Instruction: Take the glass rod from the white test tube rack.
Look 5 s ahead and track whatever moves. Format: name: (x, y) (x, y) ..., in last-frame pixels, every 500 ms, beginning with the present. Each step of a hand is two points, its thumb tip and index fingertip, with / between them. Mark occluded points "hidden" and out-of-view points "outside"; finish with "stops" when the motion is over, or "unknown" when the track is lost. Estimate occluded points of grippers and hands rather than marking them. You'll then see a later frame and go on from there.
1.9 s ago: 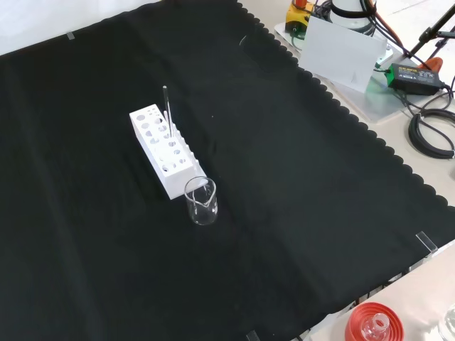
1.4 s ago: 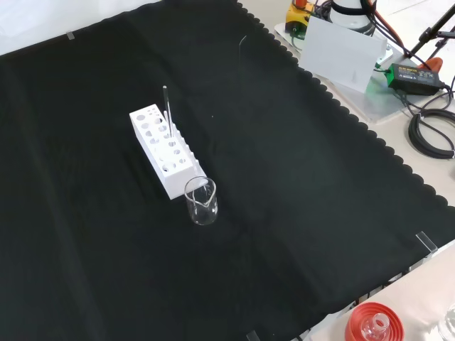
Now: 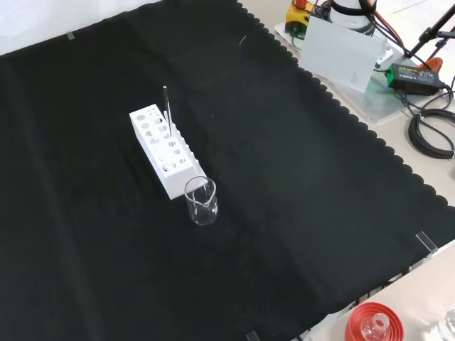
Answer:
white five-fingered robot hand: outside outside outside outside outside (195, 3)/(144, 0) (192, 11)/(142, 9) (191, 23)/(141, 23) (193, 34)/(144, 38) (196, 48)/(147, 55) (196, 61)/(149, 72)

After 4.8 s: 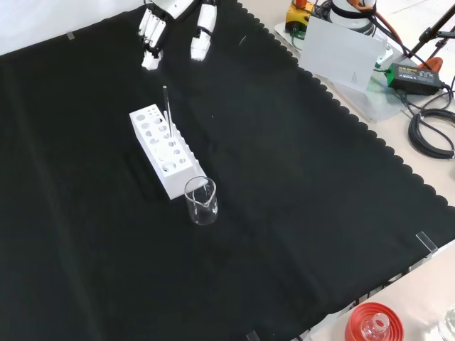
glass rod: (169, 126) (169, 126) (169, 126) (169, 126) (169, 126) (169, 126) (169, 126) (169, 126) (170, 126) (170, 124) (168, 117)
white five-fingered robot hand: (198, 58)/(149, 67) (194, 67)/(149, 79) (188, 73)/(145, 87) (182, 79)/(141, 95) (182, 87)/(143, 103) (185, 92)/(148, 109) (183, 97)/(151, 113) (180, 99)/(156, 113) (176, 102)/(161, 111) (171, 99)/(160, 106) (168, 91)/(156, 97)

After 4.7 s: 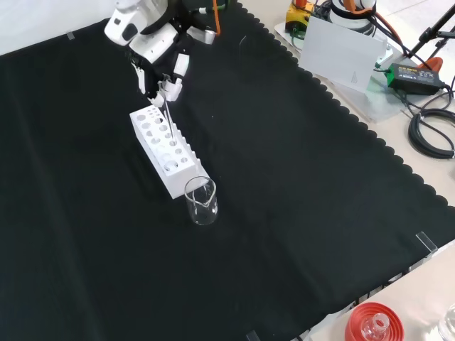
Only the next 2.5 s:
glass rod: (169, 123) (167, 112) (169, 98) (174, 80) (181, 70) (186, 67)
white five-fingered robot hand: (169, 98)/(158, 104) (167, 86)/(155, 92) (171, 70)/(159, 76) (178, 51)/(164, 56) (185, 40)/(171, 45) (189, 38)/(176, 42)

